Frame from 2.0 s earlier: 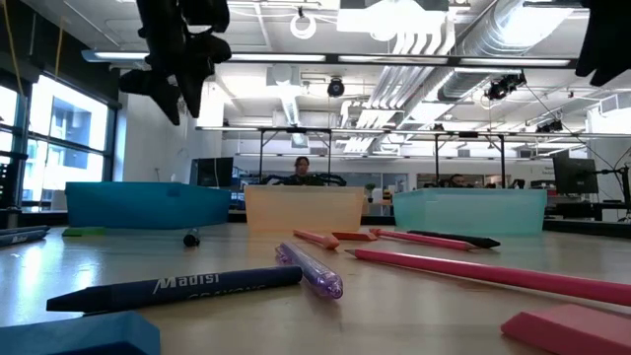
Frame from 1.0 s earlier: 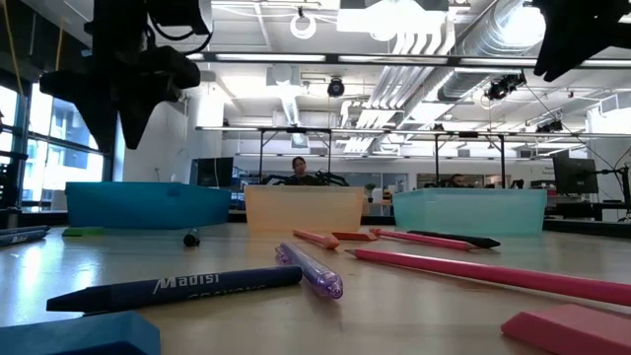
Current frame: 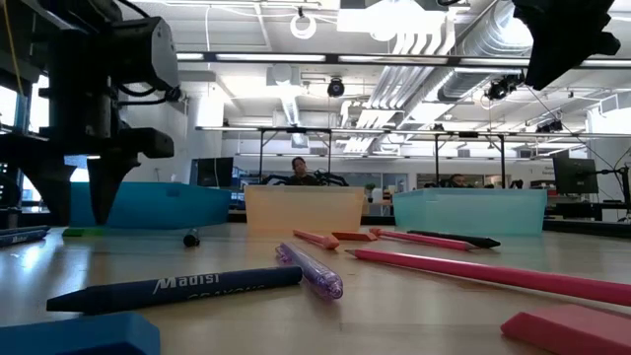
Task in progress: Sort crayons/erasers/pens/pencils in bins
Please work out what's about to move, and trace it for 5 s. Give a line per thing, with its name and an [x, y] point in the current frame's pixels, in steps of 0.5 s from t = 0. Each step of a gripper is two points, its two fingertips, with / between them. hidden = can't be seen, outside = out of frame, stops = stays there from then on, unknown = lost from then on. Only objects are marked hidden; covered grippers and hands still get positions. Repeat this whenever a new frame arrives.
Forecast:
green eraser: [84, 232] [82, 232] [82, 232] [81, 232] [109, 214] [222, 159] [283, 128] [299, 136] [301, 154] hidden hidden
robot's left gripper: [66, 224]/[98, 223] [65, 232]/[96, 232] [67, 237]/[91, 238] [74, 237]/[88, 237] [102, 222]/[114, 221] [223, 161]/[231, 156] [296, 117]/[301, 110] [295, 129]/[301, 123] [305, 162]/[312, 157] [303, 191]/[310, 188] [302, 192]/[312, 187]
robot's right gripper: [530, 88]/[536, 91] [530, 88]/[537, 92] [526, 87]/[533, 91] [522, 86]/[529, 89] [520, 86]/[528, 89] [516, 84]/[524, 88] [507, 84]/[514, 88] [497, 93]/[505, 96] [495, 97]/[503, 100] [495, 96]/[503, 100] [488, 92]/[496, 97]

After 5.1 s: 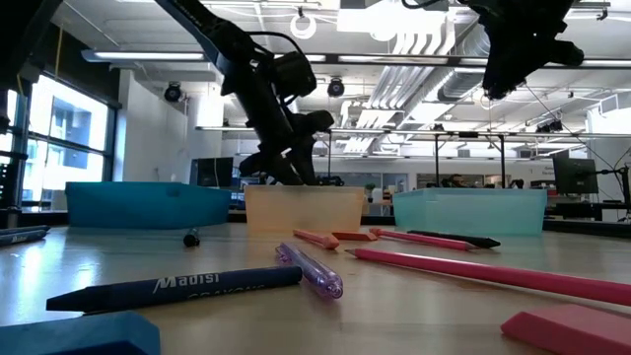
black pen: [454, 239] [454, 239] [454, 239] [454, 239] [454, 239] [454, 239] [454, 239] [455, 239] [457, 236] [452, 223] [404, 176]
robot's left gripper: [302, 193]/[313, 187] [301, 150]/[310, 139] [260, 109]/[269, 100] [222, 137]/[229, 130] [204, 154]/[210, 150] [196, 140]/[202, 136] [194, 130]/[200, 126] [194, 130]/[200, 126] [194, 130]/[200, 126] [189, 130]/[192, 124] [191, 128]/[194, 119]
robot's right gripper: [486, 91]/[494, 96] [446, 63]/[454, 71] [417, 28]/[422, 39] [412, 50]/[418, 59] [429, 111]/[439, 117] [448, 165]/[460, 168] [466, 217]/[480, 216] [479, 245]/[494, 243] [483, 246]/[484, 246] [486, 237]/[486, 237] [434, 185]/[434, 185]

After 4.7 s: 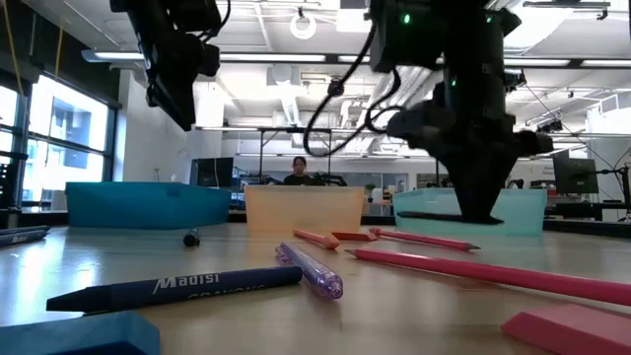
black pen: [451, 218] [373, 148] [334, 81] [303, 23] [297, 7] [293, 2] [292, 3] [290, 7] [277, 32] [230, 85] [182, 139]
robot's left gripper: [189, 130]/[192, 123] [207, 121]/[210, 107] [250, 79]/[247, 59] [276, 33]/[268, 8] [292, 1]/outside [296, 6]/outside [304, 4]/outside outside [286, 51]/[286, 49] [217, 117]/[218, 116] [177, 150]/[179, 149]
robot's right gripper: [479, 222]/[479, 222] [389, 157]/[389, 157] [336, 88]/[336, 88] [306, 41]/[306, 41] [295, 16]/[295, 16] [290, 6]/[290, 6] [290, 11]/[290, 11] [290, 13]/[290, 14] [293, 26]/[302, 47] [303, 52]/[314, 72] [307, 62]/[318, 81]

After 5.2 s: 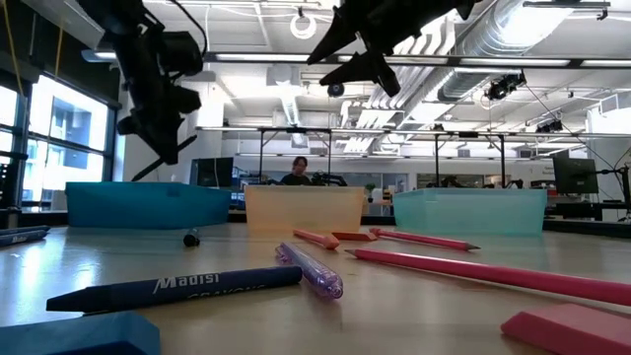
pink pencil with eraser cap: [424, 239] [424, 239] [424, 239] [424, 239] [424, 239] [429, 239] [436, 239] [442, 239] [446, 239] [453, 230] [472, 174]
robot's left gripper: [172, 163]/[173, 163] [163, 179]/[165, 179] [160, 180]/[168, 178] [184, 146]/[190, 143] [187, 117]/[193, 114] [188, 116]/[194, 113] stops
robot's right gripper: [308, 65]/[319, 83] [321, 84]/[334, 101] [348, 105]/[365, 121] [376, 137]/[396, 149] [389, 192]/[413, 200] [395, 232]/[420, 236] [419, 246]/[438, 246] [450, 248]/[457, 248] [455, 249]/[455, 249] [447, 236]/[448, 236] [449, 175]/[449, 175]

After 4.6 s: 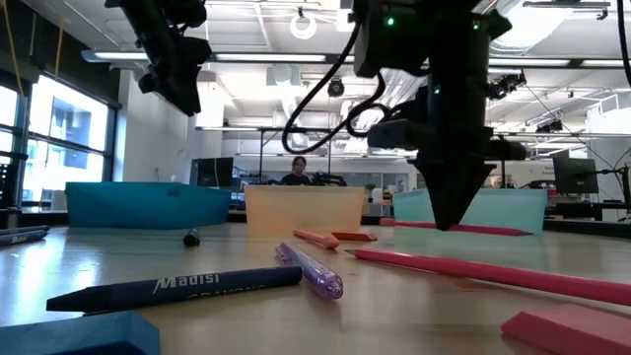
pink pencil with eraser cap: [455, 228] [476, 160] [505, 102] [560, 81] [614, 60] hidden hidden hidden hidden hidden hidden
robot's left gripper: [192, 115]/[198, 112] [193, 115]/[198, 112] [193, 115]/[200, 111] [206, 106]/[213, 101] [234, 82]/[240, 73] [236, 66]/[244, 53] [234, 74]/[245, 61] [225, 112]/[238, 101] [203, 145]/[216, 136] [171, 163]/[191, 157] [194, 172]/[215, 167]
robot's right gripper: [450, 230]/[450, 230] [451, 157]/[451, 157] [507, 103]/[508, 103] [612, 75]/[612, 75] outside outside outside outside outside outside outside

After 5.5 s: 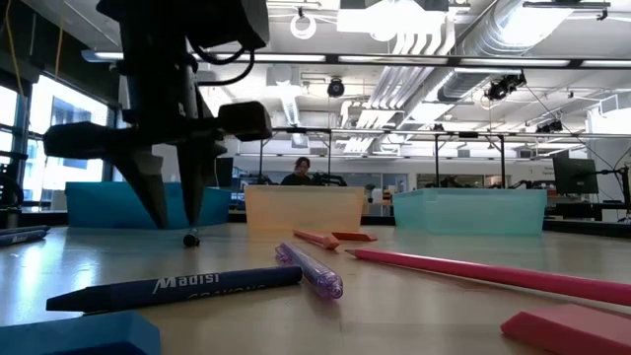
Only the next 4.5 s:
black pen: [192, 238] [192, 238] [185, 237] [177, 236] [157, 225] [173, 183] [189, 141] [189, 147] [185, 170] hidden
robot's left gripper: [169, 226]/[193, 223] [184, 233]/[208, 230] [156, 249]/[179, 250] [147, 248]/[154, 249] [142, 225]/[148, 226] [191, 132]/[196, 131] [194, 117]/[198, 116] [179, 150]/[183, 151] [171, 184]/[175, 185] [166, 199]/[169, 201]
robot's right gripper: outside outside outside outside outside outside outside [585, 116]/[601, 115] [528, 132]/[543, 132] [528, 134]/[543, 135]

